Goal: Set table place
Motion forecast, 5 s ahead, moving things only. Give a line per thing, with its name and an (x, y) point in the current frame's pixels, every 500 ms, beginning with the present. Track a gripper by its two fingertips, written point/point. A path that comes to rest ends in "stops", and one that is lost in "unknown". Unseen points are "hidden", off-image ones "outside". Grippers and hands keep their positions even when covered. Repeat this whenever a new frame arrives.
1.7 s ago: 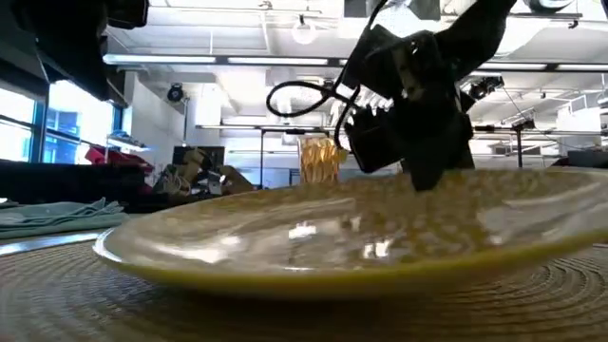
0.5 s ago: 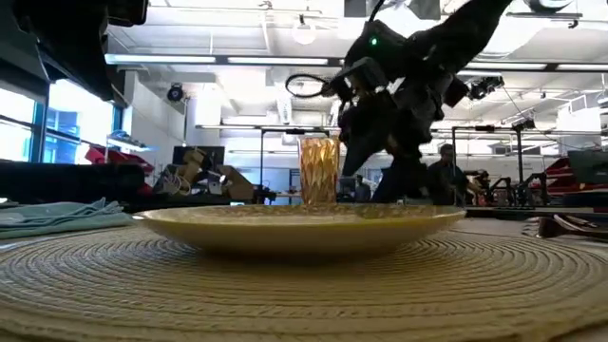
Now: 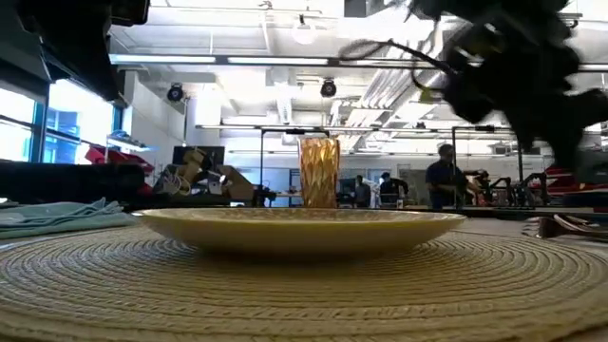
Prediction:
yellow patterned plate: (299, 230) (299, 230) (299, 230) (299, 230) (299, 230) (299, 230) (299, 230) (308, 230) (344, 231) (350, 231) (350, 231)
round woven placemat: (302, 280) (302, 280) (302, 280) (302, 280) (302, 280) (302, 280) (302, 280) (308, 280) (332, 280) stops
copper fork: (568, 231) (559, 232) (551, 234) (551, 234) (551, 234) (548, 234) (538, 237) (538, 233) (517, 193) (406, 112) (191, 115)
right gripper: (525, 150)/(568, 171) (545, 190)/(572, 202) (551, 219)/(567, 227) (502, 209)/(525, 224) (486, 209)/(514, 221) (503, 216)/(534, 219) (485, 212)/(510, 222) (537, 238)/(561, 239) (524, 197)/(536, 198) (369, 122)/(377, 124) (168, 117)/(173, 122)

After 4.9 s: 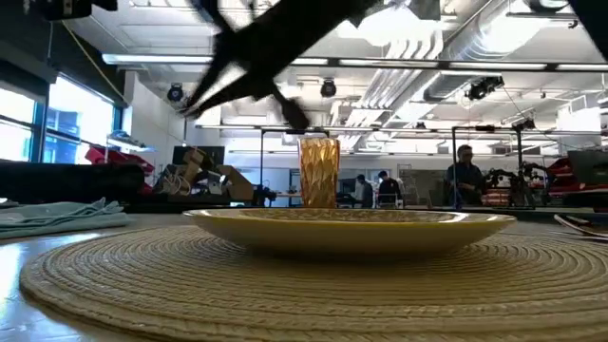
copper fork: (204, 110) (140, 136) (76, 161) (36, 181) (48, 217) (49, 218) (49, 218) (49, 218) (68, 219) (105, 219) (108, 219)
teal cloth napkin: (59, 219) (59, 219) (59, 219) (59, 219) (59, 219) (59, 219) (59, 219) (59, 219) (74, 223) (84, 229) (85, 229)
left gripper: outside outside outside (103, 34)/(110, 32) (103, 34)/(110, 32) (102, 38)/(110, 36) (100, 47)/(108, 45) (48, 136)/(70, 133) (68, 217)/(84, 217) (105, 219)/(118, 219) (38, 226)/(49, 225)
right gripper: (181, 112)/(186, 117) (118, 135)/(121, 141) (56, 158)/(56, 165) (19, 164)/(4, 188) (42, 131)/(47, 169) (178, 96)/(201, 121) (401, 92)/(414, 102) (480, 103)/(496, 116) (464, 110)/(483, 129) (447, 131)/(465, 147) (532, 225)/(541, 230)

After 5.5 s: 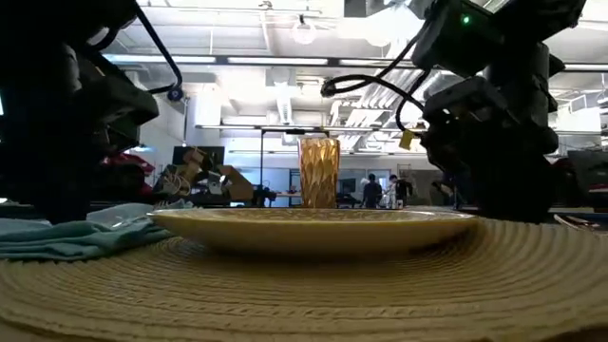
yellow patterned plate: (313, 230) (304, 230) (295, 230) (295, 230) (295, 230) (295, 230) (291, 230) stops
round woven placemat: (313, 276) (306, 278) (298, 279) stops
copper fork: (127, 219) (121, 219) (114, 219) stops
copper spoon: (586, 227) (586, 227) (586, 227) (591, 216) (559, 220) (503, 235) (479, 242) (464, 247) (464, 247) (465, 247) (473, 247)
copper knife: (587, 237) (587, 237) (587, 237) (587, 237) (587, 237) (587, 237) (587, 237) (587, 237) (587, 237) (582, 237) (556, 237)
left gripper: (61, 229)/(76, 228) (91, 215)/(105, 214) (122, 201)/(135, 199) (122, 201)/(135, 199) (122, 175)/(134, 174) (122, 131)/(132, 130) (119, 123)/(129, 121) stops
right gripper: (503, 224)/(524, 226) outside outside outside outside (448, 221)/(462, 228) (437, 212)/(460, 223) (423, 201)/(457, 216) outside outside outside

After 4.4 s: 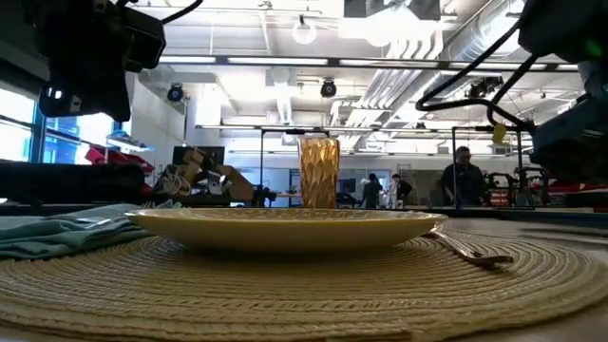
copper spoon: (464, 247) (471, 247) (479, 247) (494, 249) stops
copper knife: (587, 237) (561, 237) (535, 237) (532, 244) stops
amber textured tumbler: (319, 176) (319, 176) (319, 176) (319, 176) (319, 176) (319, 176) (319, 176) (330, 173) (342, 170) (380, 132) (415, 151)
left gripper: (119, 122)/(128, 121) (120, 121)/(130, 120) (121, 120)/(131, 119) (122, 119)/(132, 118) (158, 86)/(166, 84) (201, 54)/(207, 51) (223, 46)/(229, 43) (225, 50)/(231, 46) (228, 53)/(233, 50) stops
right gripper: outside outside (485, 224)/(496, 227) (475, 219)/(485, 222) (452, 126)/(460, 129) (398, 46)/(403, 50) (319, 65)/(323, 74) (326, 105)/(331, 108) (336, 143)/(342, 139) (381, 104)/(386, 99) (413, 123)/(417, 117)

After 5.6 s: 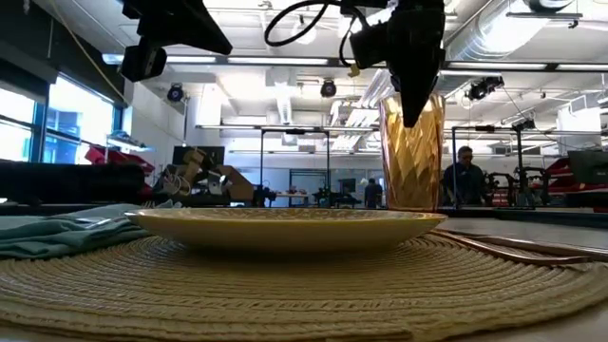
left gripper: (226, 54)/(232, 50) (226, 54)/(232, 50) (226, 54)/(232, 50) (227, 54)/(233, 50) (227, 54)/(233, 50) (228, 54)/(234, 50) (231, 50)/(236, 46) (238, 39)/(243, 34) (210, 37)/(214, 31) (169, 60)/(173, 55) (156, 84)/(159, 79)
right gripper: (409, 128)/(412, 123) (406, 120)/(412, 112) (415, 73)/(423, 66) (474, 22)/(479, 25) (476, 46)/(476, 52) (477, 69)/(472, 79) (477, 85)/(470, 95) stops

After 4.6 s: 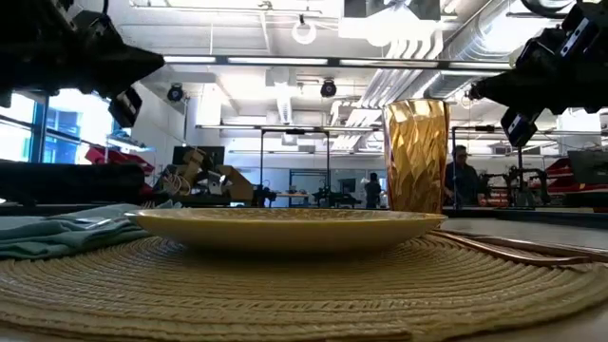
left gripper: (161, 65)/(164, 60) (154, 88)/(158, 84) (152, 112)/(156, 108) (151, 137)/(156, 132) (151, 146)/(156, 142) stops

